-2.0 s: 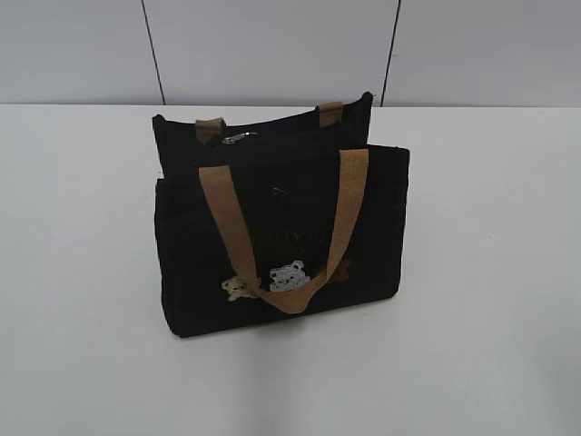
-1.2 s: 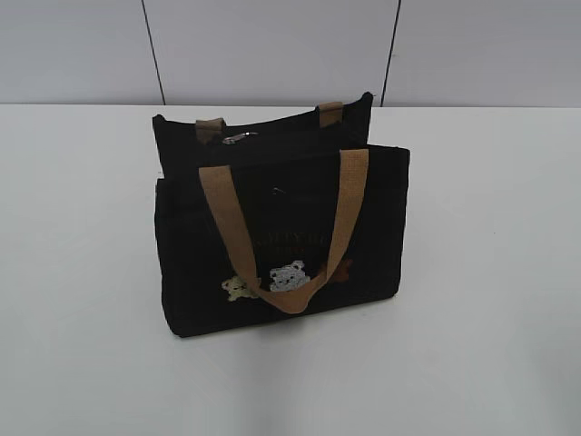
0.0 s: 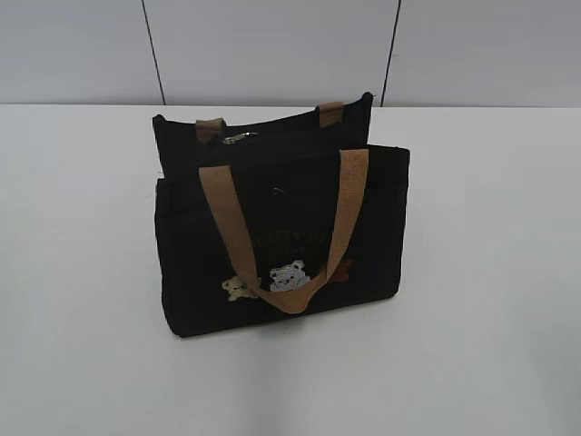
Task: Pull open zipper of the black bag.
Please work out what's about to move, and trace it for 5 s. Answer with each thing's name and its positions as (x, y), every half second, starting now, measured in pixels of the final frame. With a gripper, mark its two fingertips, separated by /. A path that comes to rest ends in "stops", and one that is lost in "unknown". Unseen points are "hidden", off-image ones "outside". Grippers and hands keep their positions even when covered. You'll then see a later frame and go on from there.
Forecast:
robot's left gripper: outside outside outside (8, 67)/(27, 85) (104, 102)/(112, 124) (163, 106)/(167, 126) (165, 126)/(167, 140) (168, 126)/(169, 129) stops
robot's right gripper: outside outside outside outside outside outside outside (255, 18)/outside (226, 95)/(223, 73) (229, 122)/(225, 104) (229, 134)/(224, 116)

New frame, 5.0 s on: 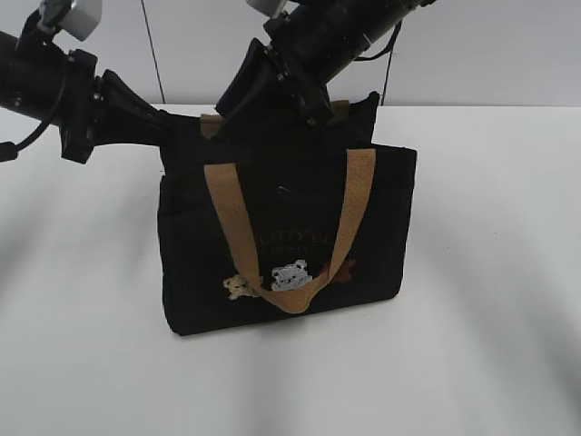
metal zipper pull: hidden hidden hidden hidden (250, 131) (275, 122) (270, 128) (270, 128) (270, 128) hidden hidden
robot's right gripper: (229, 134)/(224, 116) (228, 135)/(223, 116) (229, 139)/(223, 114) (231, 137)/(229, 125) (238, 126)/(238, 126) (260, 117)/(260, 117) (331, 89)/(331, 89) (285, 85)/(285, 68) (264, 113)/(263, 95) (275, 138)/(273, 121) (277, 151)/(272, 132)

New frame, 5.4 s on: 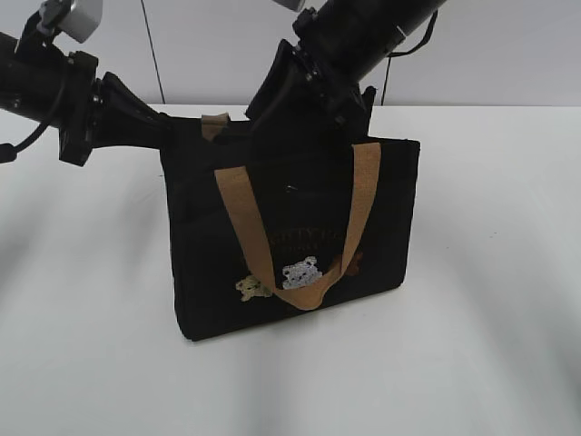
metal zipper pull: hidden (269, 133) (269, 133) (270, 135) (271, 142) (279, 136) (326, 112) (350, 120) stops
robot's left gripper: (169, 129)/(170, 132) (169, 129)/(170, 132) (170, 129)/(170, 132) (170, 129)/(170, 132) (169, 129)/(170, 133) (170, 128)/(170, 132) (169, 129)/(170, 132) (169, 130)/(169, 134) (167, 126)/(168, 131) (67, 31)/(99, 40) outside
robot's right gripper: (260, 141)/(254, 121) (266, 107)/(277, 101) (258, 115)/(274, 114) (260, 134)/(278, 135) (256, 143)/(277, 145) (265, 130)/(278, 129) (327, 100)/(341, 99) (381, 89)/(389, 88) (382, 84)/(387, 83) (418, 23)/(448, 13) outside

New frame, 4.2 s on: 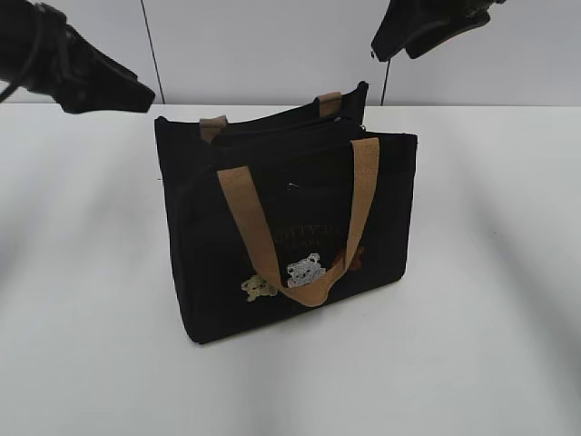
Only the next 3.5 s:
robot's left gripper: (139, 85)/(151, 102) outside/(3, 62) outside outside stops
robot's right gripper: (379, 56)/(404, 53) outside outside outside outside stops

